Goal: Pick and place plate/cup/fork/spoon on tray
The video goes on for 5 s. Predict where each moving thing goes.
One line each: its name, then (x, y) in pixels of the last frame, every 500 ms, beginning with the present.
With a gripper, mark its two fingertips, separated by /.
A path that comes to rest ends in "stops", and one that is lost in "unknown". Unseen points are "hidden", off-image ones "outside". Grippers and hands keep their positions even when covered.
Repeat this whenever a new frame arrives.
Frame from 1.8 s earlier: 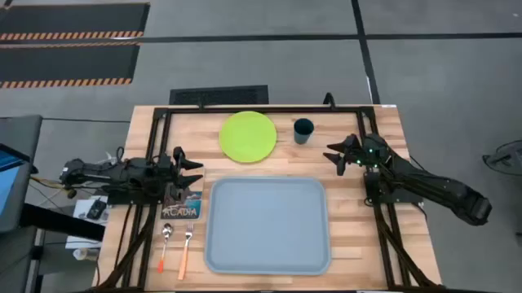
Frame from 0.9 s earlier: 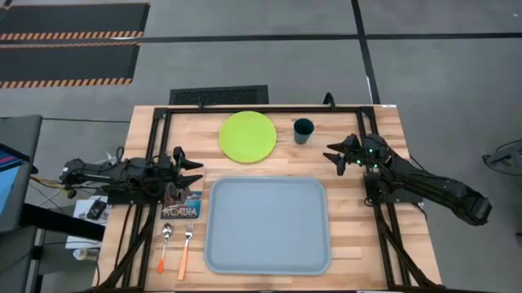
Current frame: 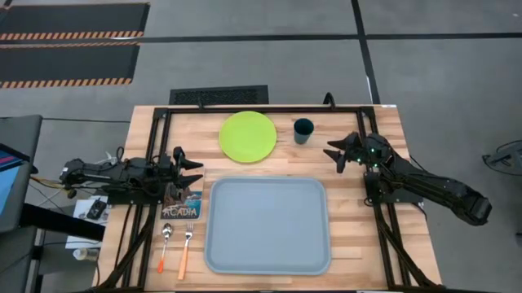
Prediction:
robot's left gripper: (203, 166)/(203, 176) (202, 160)/(202, 168) (201, 158)/(202, 166) (192, 143)/(193, 150) (185, 140)/(186, 149) (193, 131)/(198, 140) (200, 114)/(212, 123) (204, 112)/(214, 119) (225, 105)/(233, 111) (240, 123)/(245, 128) (217, 120)/(227, 126)
robot's right gripper: (322, 150)/(327, 142) (323, 146)/(327, 141) (324, 139)/(326, 136) (335, 127)/(335, 121) (338, 121)/(337, 114) (325, 118)/(331, 112) (313, 111)/(321, 103) (310, 108)/(320, 102) (308, 111)/(320, 108) (310, 120)/(322, 116) (311, 119)/(322, 115)

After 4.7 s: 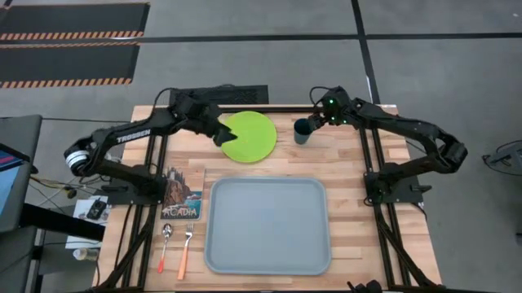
lime green plate: (247, 137) (247, 137) (247, 137) (247, 137) (248, 137) (249, 133) (244, 132) (239, 144) (247, 190) (258, 217) (243, 232)
robot's left gripper: (231, 129)/(236, 136) (214, 120)/(224, 124) (219, 129)/(229, 131) (224, 132)/(231, 133) (226, 130)/(226, 130) (229, 127)/(229, 127) (221, 112)/(221, 112) (212, 129)/(212, 129) (224, 167)/(224, 167) (236, 197)/(236, 197) (225, 209)/(225, 209)

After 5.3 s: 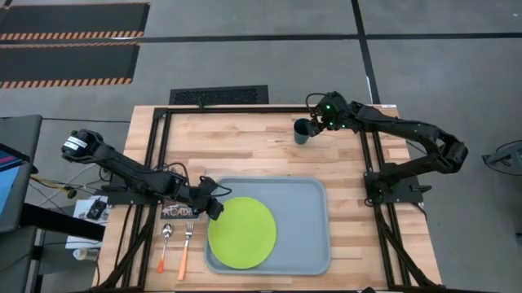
robot's left gripper: (224, 211)/(224, 211) (220, 209)/(221, 209) (220, 211)/(224, 213) (220, 212)/(224, 214) (222, 211)/(225, 213) (233, 153)/(235, 154) (257, 122)/(261, 124) (284, 119)/(288, 121) (294, 124)/(299, 126) (293, 123)/(298, 125) (291, 128)/(296, 130)
robot's right gripper: (310, 124)/(321, 119) (310, 124)/(321, 119) (310, 124)/(321, 119) (310, 124)/(321, 119) (310, 124)/(321, 119) (309, 122)/(320, 118) (310, 122)/(321, 118) (311, 123)/(323, 119) (312, 124)/(323, 119) (317, 129)/(328, 124) (319, 127)/(331, 123)

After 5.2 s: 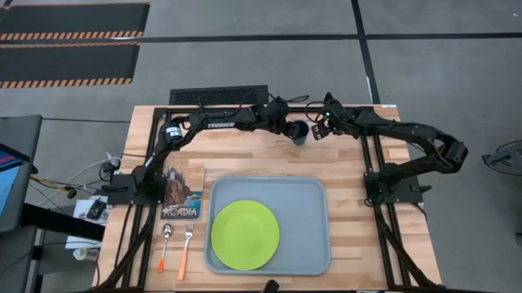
dark teal cup: (299, 133) (291, 135) (261, 139) (223, 144) (215, 169) (218, 182) stops
robot's left gripper: (291, 127)/(295, 129) (289, 129)/(289, 129) (259, 129)/(259, 129) (217, 129)/(217, 129) (209, 163)/(209, 163) (214, 174)/(214, 174) (218, 177)/(218, 177) (219, 177)/(219, 177) stops
robot's right gripper: (319, 127)/(332, 123) (319, 127)/(332, 123) (320, 128)/(332, 123) (320, 130)/(333, 126) (317, 137)/(330, 133) stops

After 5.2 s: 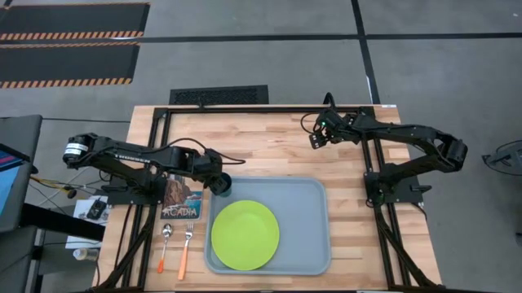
fork with orange handle: (185, 251) (185, 251) (185, 251) (185, 251) (185, 251) (185, 251) (185, 251) (186, 251) (186, 251) (186, 250) (196, 251)
robot's left gripper: (216, 174)/(222, 179) (218, 174)/(223, 179) (214, 169)/(219, 174) (188, 198)/(193, 202) (176, 227)/(183, 231) (182, 248)/(189, 253) (186, 256)/(193, 258) (185, 253)/(191, 254) (187, 252)/(188, 252) (186, 250)/(186, 250) (192, 255)/(193, 255)

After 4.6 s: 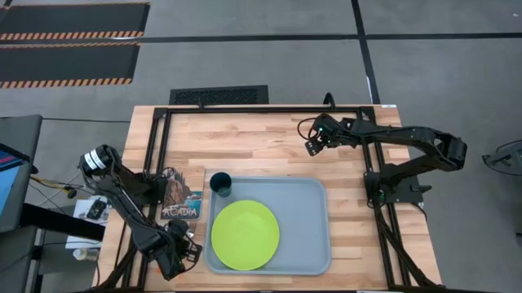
fork with orange handle: (186, 250) (198, 252) (227, 231) (250, 210) (267, 198) (282, 205) (289, 220) (286, 231) (283, 228) (285, 232) (287, 237)
robot's left gripper: (185, 250)/(186, 251) (197, 255)/(198, 255) (227, 234)/(228, 234) (255, 206)/(256, 206) (267, 200)/(268, 200) (283, 206)/(283, 206) (295, 225)/(296, 226) (289, 231)/(290, 231) (285, 229)/(286, 229) (287, 234)/(288, 234) (288, 239)/(289, 239)
robot's right gripper: (311, 143)/(322, 137) (311, 143)/(322, 137) (311, 143)/(322, 137) (312, 143)/(323, 137) (311, 140)/(321, 133) (337, 128)/(347, 122) (353, 135)/(364, 129) (356, 135)/(366, 129) stops

